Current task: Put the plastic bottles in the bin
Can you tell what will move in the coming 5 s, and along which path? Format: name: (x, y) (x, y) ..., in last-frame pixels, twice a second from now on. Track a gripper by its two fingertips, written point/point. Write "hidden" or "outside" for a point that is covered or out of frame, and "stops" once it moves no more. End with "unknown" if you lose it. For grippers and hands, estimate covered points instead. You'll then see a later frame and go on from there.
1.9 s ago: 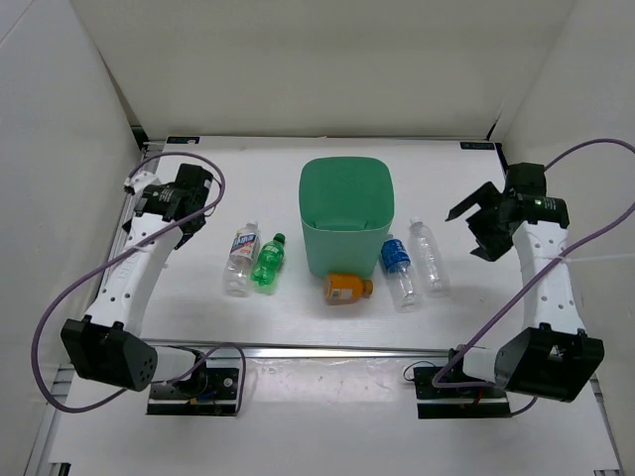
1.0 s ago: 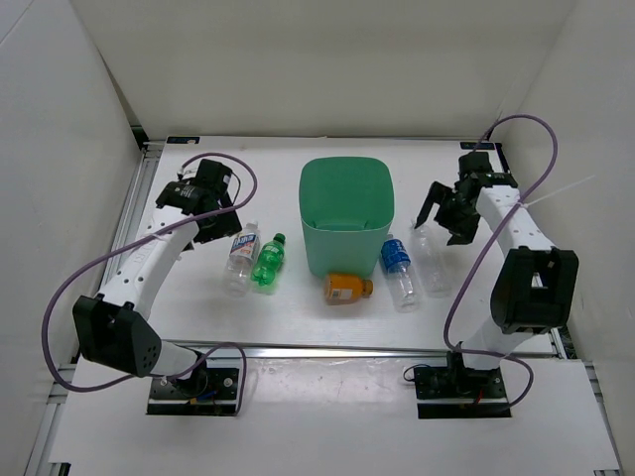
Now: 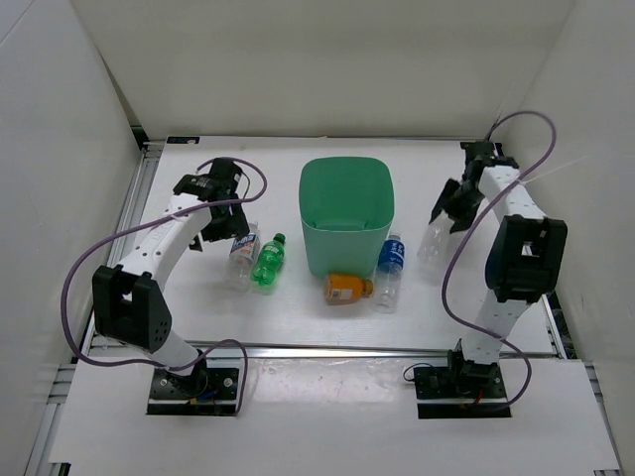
clear unlabeled bottle: (438, 232) (398, 141) (349, 213) hidden hidden hidden hidden hidden hidden hidden hidden
clear bottle with blue label: (389, 272) (396, 271) (393, 270) (393, 272) (396, 277) (450, 200) (390, 159) (330, 216) (322, 221) stops
clear bottle with white, blue and orange label: (241, 258) (241, 258) (241, 258) (241, 258) (241, 258) (241, 258) (241, 258) (241, 258) (240, 257) (241, 247) (248, 158)
robot's left gripper: (202, 248)/(236, 239) (205, 247)/(238, 238) (206, 246)/(239, 237) (205, 250)/(238, 241) (203, 250)/(236, 240) (203, 250)/(236, 239) (205, 245)/(238, 234) (216, 242)/(249, 236) (221, 249)/(252, 244) (234, 248)/(252, 245) (236, 153)/(255, 143)
robot's right gripper: (431, 223)/(448, 232) (406, 108)/(422, 117) (373, 147)/(403, 160) (395, 225)/(418, 247) (391, 253)/(408, 267) (452, 176)/(467, 192) (391, 122)/(406, 136) (389, 122)/(416, 139) (400, 133)/(427, 150) stops

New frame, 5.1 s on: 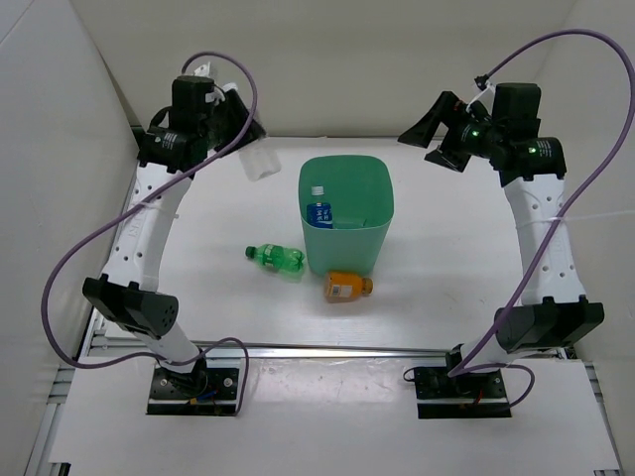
clear bottle with white, blue and orange label: (249, 139) (341, 159) (332, 212) (330, 224) stops
green bottle: (277, 258) (277, 258) (277, 258) (277, 258) (277, 257) (271, 242) (272, 207) (328, 184) (354, 204) (347, 211) (347, 211)
robot's left gripper: (246, 141)/(264, 131) (335, 152)/(363, 145) (228, 198)/(248, 171) (251, 236)/(258, 203) (268, 253)/(275, 221) (278, 275)/(289, 250) (251, 173)/(261, 150) (332, 140)/(356, 132) (311, 172)/(345, 166) (206, 227)/(240, 210) (194, 241)/(228, 224)
robot's right gripper: (401, 138)/(425, 155) (404, 153)/(429, 171) (406, 162)/(430, 180) (404, 165)/(428, 183) (404, 167)/(429, 185) (405, 166)/(429, 185) (405, 168)/(429, 186) (405, 171)/(429, 190) (405, 198)/(431, 213) (332, 299)/(362, 271) (337, 307)/(355, 277)

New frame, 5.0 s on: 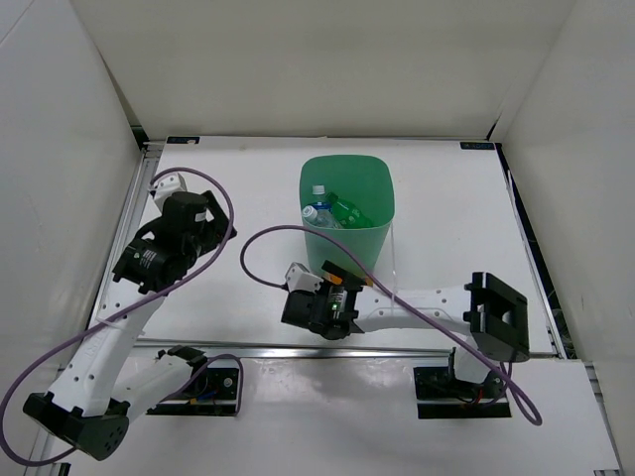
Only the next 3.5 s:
orange bottle: (347, 288) (347, 288) hidden (351, 300) (325, 276) (347, 167) (359, 193) (363, 209)
robot's left gripper: (194, 241)/(228, 224) (197, 250)/(231, 233) (198, 256)/(231, 240) (197, 257)/(231, 241) (179, 250)/(213, 231) (172, 255)/(206, 237) (167, 263)/(201, 244) (170, 262)/(204, 242)
robot's right gripper: (337, 306)/(355, 277) (336, 310)/(351, 282) (334, 295)/(348, 268) (334, 296)/(347, 277) (264, 268)/(285, 246) (333, 119)/(367, 113) (337, 156)/(378, 151) (397, 164)/(430, 177)

